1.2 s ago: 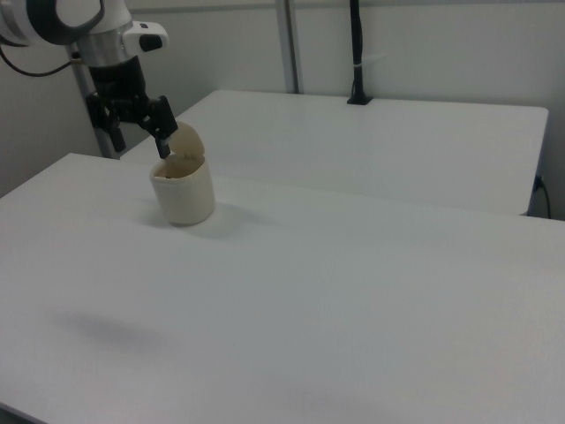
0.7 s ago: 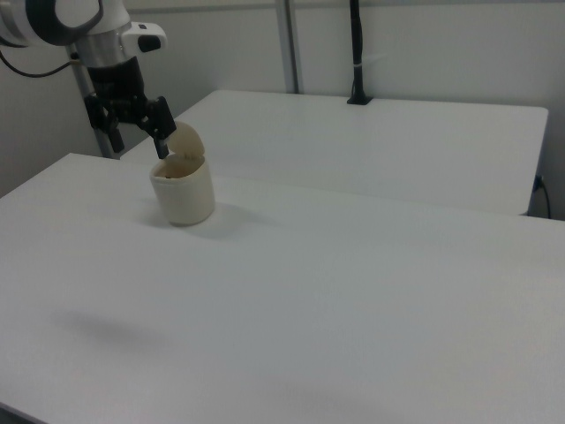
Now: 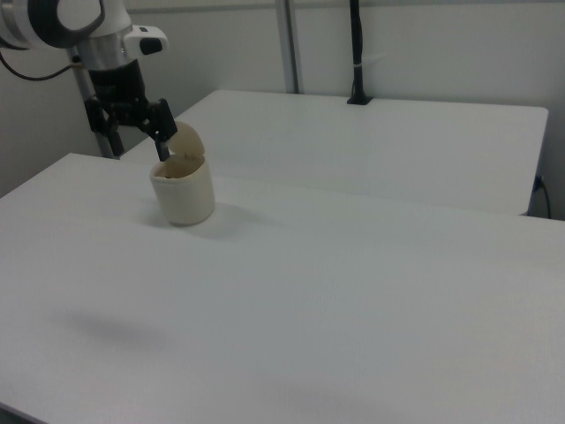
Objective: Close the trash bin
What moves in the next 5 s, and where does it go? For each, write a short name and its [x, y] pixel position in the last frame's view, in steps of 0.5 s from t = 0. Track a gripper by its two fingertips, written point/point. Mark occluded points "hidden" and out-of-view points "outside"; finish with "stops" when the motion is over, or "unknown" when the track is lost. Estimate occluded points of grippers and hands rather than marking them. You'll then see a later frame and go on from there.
cream trash bin lid: [182, 140] [182, 140] [182, 140] [182, 140] [182, 140] [182, 141] [181, 141] [181, 144] [180, 152] [179, 160] [178, 165]
gripper: [165, 158]/[123, 154] [169, 164]/[148, 162] [160, 135]/[160, 135] [158, 100]/[158, 100] [173, 101]/[172, 101] [179, 116]/[179, 116] [180, 119]/[180, 119] [171, 125]/[171, 124] [175, 135]/[175, 135] [175, 155]/[175, 154] [170, 166]/[169, 166]

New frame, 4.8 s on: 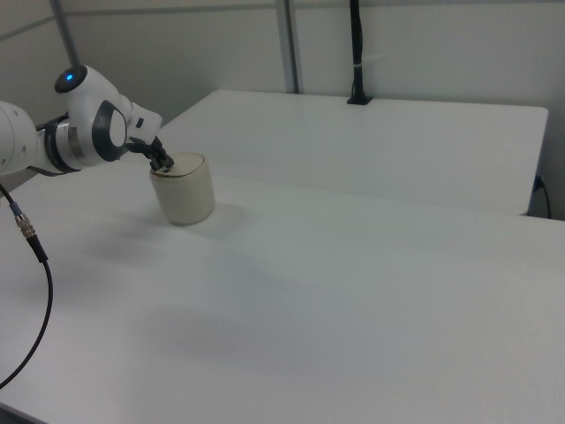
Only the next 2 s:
gripper: [171, 164]/[171, 163] [169, 168]/[169, 168] [167, 166]/[167, 165] [143, 143]/[143, 143] [124, 153]/[117, 149]

